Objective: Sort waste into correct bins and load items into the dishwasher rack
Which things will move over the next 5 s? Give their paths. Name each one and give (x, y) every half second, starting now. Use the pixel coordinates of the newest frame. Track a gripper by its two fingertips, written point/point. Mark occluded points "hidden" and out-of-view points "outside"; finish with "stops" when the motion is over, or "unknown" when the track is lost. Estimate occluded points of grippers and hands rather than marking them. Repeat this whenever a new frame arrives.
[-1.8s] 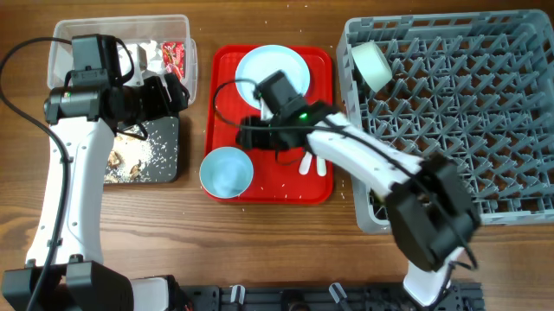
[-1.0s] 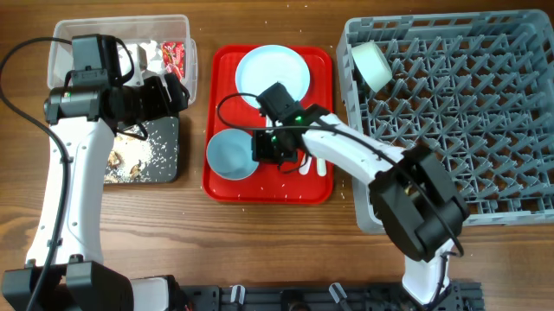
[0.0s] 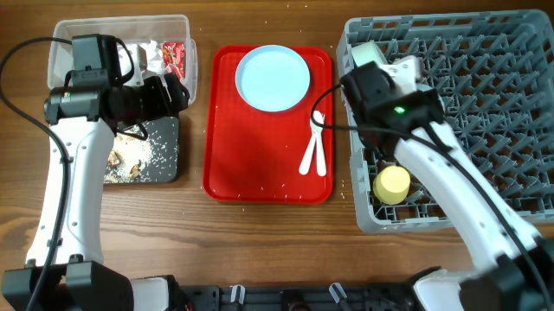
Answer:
light blue bowl: (422, 104) (420, 103) (416, 102) (409, 106) (401, 112) (390, 125) (380, 137) stops
robot's right gripper: (436, 106)/(437, 106) (428, 97)/(428, 97) (424, 97)/(424, 96) (413, 102)/(416, 99) (376, 117)/(391, 101) (341, 116)/(362, 97) (247, 114)/(276, 83) (279, 59)/(310, 62) (283, 88)/(300, 94) (288, 92)/(301, 98) (287, 96)/(300, 100)

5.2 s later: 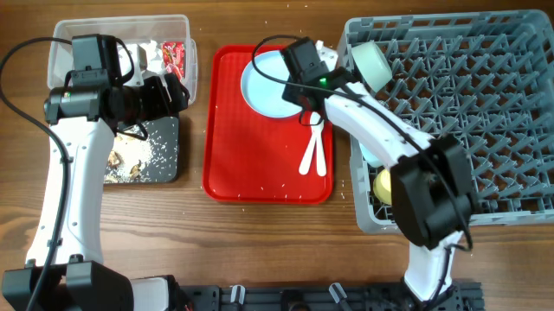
light blue plate: (274, 84) (274, 84) (274, 84) (274, 85) (266, 83) (361, 54) hidden (426, 73) stops
robot's right gripper: (297, 88)/(312, 93) (306, 98)/(318, 104) (309, 100)/(315, 103) (304, 107)/(306, 107) (300, 96)/(301, 96) (418, 30)/(419, 30) (483, 30)/(483, 30) (424, 56)/(463, 38) (378, 34)/(431, 26) (293, 113)/(320, 113) (305, 134)/(323, 135)

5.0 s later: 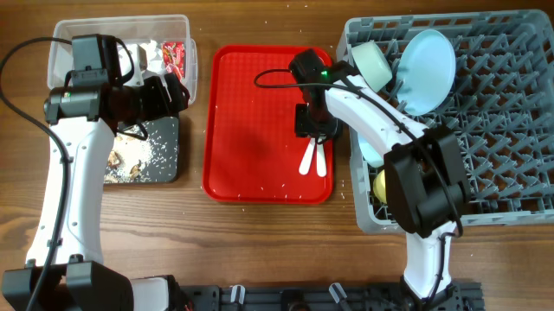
white plastic spoon: (312, 143) (316, 140) (339, 139) (386, 140) (432, 142) (426, 159) (414, 177) stops
white plastic fork: (319, 144) (318, 145) (339, 145) (386, 144) (433, 142) (431, 151) (422, 161) stops
robot's right gripper: (306, 135)/(323, 136) (311, 141)/(324, 141) (316, 140)/(318, 140) (347, 99)/(349, 99) (434, 125)/(437, 124) (427, 133)/(450, 129) (371, 86)/(419, 97) (386, 73)/(442, 81) (401, 116)/(458, 105) (383, 161)/(431, 152) (382, 163)/(430, 153)

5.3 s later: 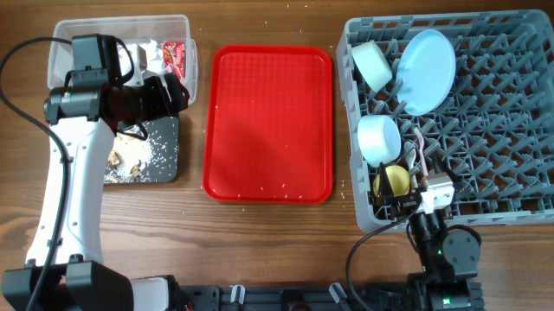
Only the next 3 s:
robot's left gripper: (148, 109)/(187, 95) (142, 75)/(187, 72) (152, 156)/(192, 154) (153, 165)/(192, 164) stops

